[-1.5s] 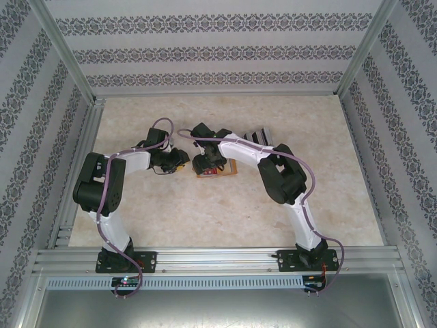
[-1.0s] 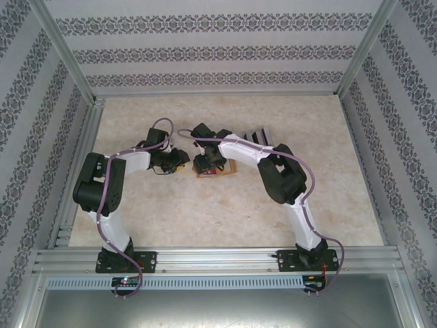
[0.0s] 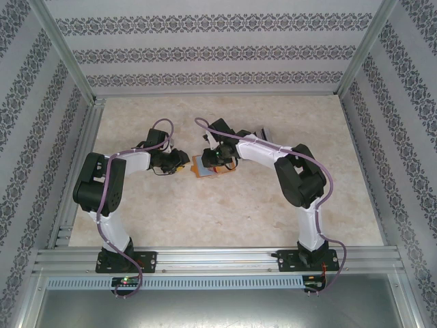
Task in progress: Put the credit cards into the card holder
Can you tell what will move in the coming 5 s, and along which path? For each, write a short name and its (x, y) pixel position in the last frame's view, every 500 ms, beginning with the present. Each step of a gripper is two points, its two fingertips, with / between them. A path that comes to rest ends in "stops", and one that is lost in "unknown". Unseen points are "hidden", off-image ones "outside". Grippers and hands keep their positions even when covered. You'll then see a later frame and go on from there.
robot's left gripper: (184, 166)/(189, 162) (184, 165)/(189, 162) (184, 165)/(189, 161) (184, 162)/(189, 159) (188, 153)/(193, 150) (208, 138)/(214, 135) (230, 140)/(236, 137) (240, 143)/(246, 140) (242, 144)/(248, 141) stops
robot's right gripper: (206, 164)/(210, 163) (212, 160)/(216, 160) (219, 162)/(224, 162) (225, 160)/(231, 160) (242, 145)/(249, 146) (269, 136)/(278, 139) (269, 134)/(278, 138) (265, 135)/(274, 139) stops

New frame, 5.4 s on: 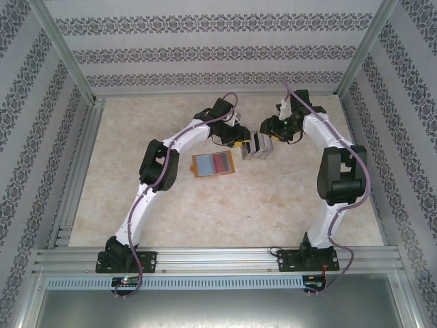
blue credit card: hidden hidden hidden (267, 136) (267, 131) (268, 126) (254, 134) (239, 144) (227, 154) (220, 161) (218, 161)
robot's left gripper: (243, 144)/(250, 141) (243, 144)/(250, 141) (243, 144)/(250, 141) (243, 144)/(250, 141) (243, 144)/(250, 141) (243, 145)/(249, 142) (234, 144)/(241, 141) (209, 146)/(215, 142) (199, 153)/(206, 149) (194, 158)/(201, 155) (196, 162)/(201, 159)
robot's right gripper: (261, 132)/(269, 136) (264, 135)/(269, 137) (268, 136)/(269, 137) (272, 136)/(272, 137) (275, 129)/(276, 129) (275, 122)/(275, 122) (259, 128)/(260, 128) (244, 142)/(245, 142) (231, 152)/(232, 153) (225, 160)/(225, 161) (222, 160)/(223, 160)

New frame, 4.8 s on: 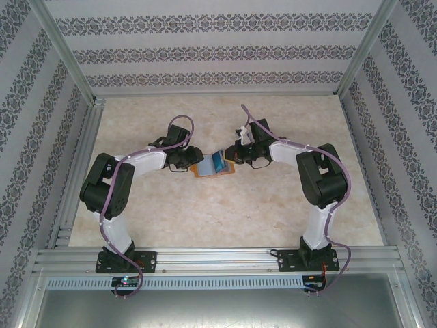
blue credit card: (218, 161) (216, 161) (215, 162) (214, 162) (213, 163) (212, 163) (210, 164) (208, 166) stops
robot's right gripper: (223, 158)/(224, 158) (221, 158)/(222, 158) (221, 159)/(222, 160) (219, 160)/(220, 160) (218, 160)/(219, 160) (218, 160)/(219, 160) (216, 162)/(217, 163) (213, 164)/(214, 165) (210, 165)/(211, 166) (209, 165)/(213, 166) (210, 159)/(216, 160)

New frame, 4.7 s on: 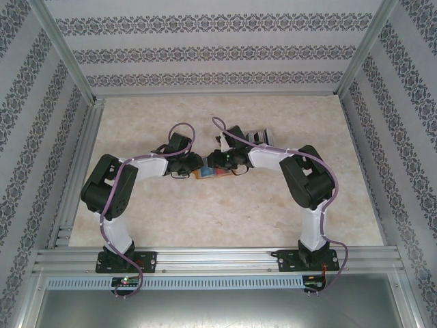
orange card holder: (212, 166) (212, 166) (212, 166) (212, 166) (210, 166) (203, 167) (202, 170) (202, 172) (201, 172) (199, 171) (198, 170)
red credit card: (220, 165) (219, 165) (219, 165) (218, 165) (217, 163) (204, 161) hidden hidden (195, 168) (193, 170) (191, 171)
robot's left gripper: (197, 167)/(202, 165) (193, 167)/(199, 165) (196, 146)/(202, 144) (201, 147)/(207, 145) (196, 161)/(201, 158) (190, 176)/(195, 173) (206, 181)/(211, 179) (205, 152)/(211, 149) (205, 143)/(210, 140) (197, 157)/(202, 154) (194, 152)/(199, 149)
robot's right gripper: (208, 164)/(213, 165) (211, 157)/(217, 157) (221, 163)/(228, 162) (224, 182)/(230, 180) (221, 178)/(228, 178) (214, 159)/(220, 160) (198, 155)/(203, 156) (213, 142)/(218, 143) (203, 185)/(208, 185) (204, 187)/(210, 187) (207, 181)/(213, 181)

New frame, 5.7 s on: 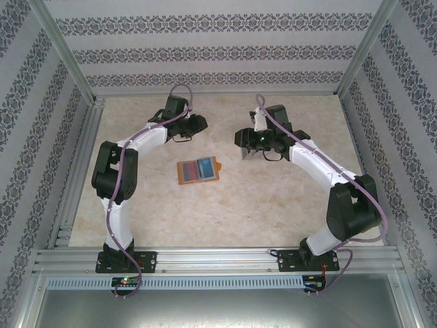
robot's left gripper: (201, 129)/(206, 126) (232, 128)/(237, 127) (243, 141)/(249, 140) (241, 146)/(249, 144) (241, 147)/(249, 145) (241, 147)/(249, 145) stops
robot's right gripper: (235, 140)/(242, 141) (261, 129)/(268, 132) (269, 128)/(276, 132) (270, 130)/(277, 133) (268, 134)/(275, 137) (264, 135)/(271, 139) (264, 134)/(271, 138) (264, 133)/(272, 136) (269, 134)/(276, 137) (263, 137)/(271, 140) (261, 136)/(269, 139)

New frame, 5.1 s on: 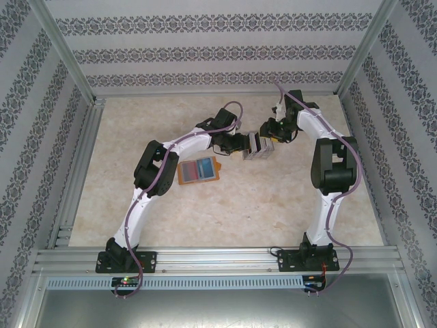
robot's right gripper: (261, 136)/(269, 139) (261, 136)/(269, 139) (262, 133)/(269, 136) (266, 135)/(269, 136) (266, 135)/(270, 137) (265, 134)/(269, 137) (267, 134)/(271, 136) (268, 134)/(270, 136) (269, 135)/(271, 136) (272, 136)/(273, 136) (276, 136)/(280, 138)

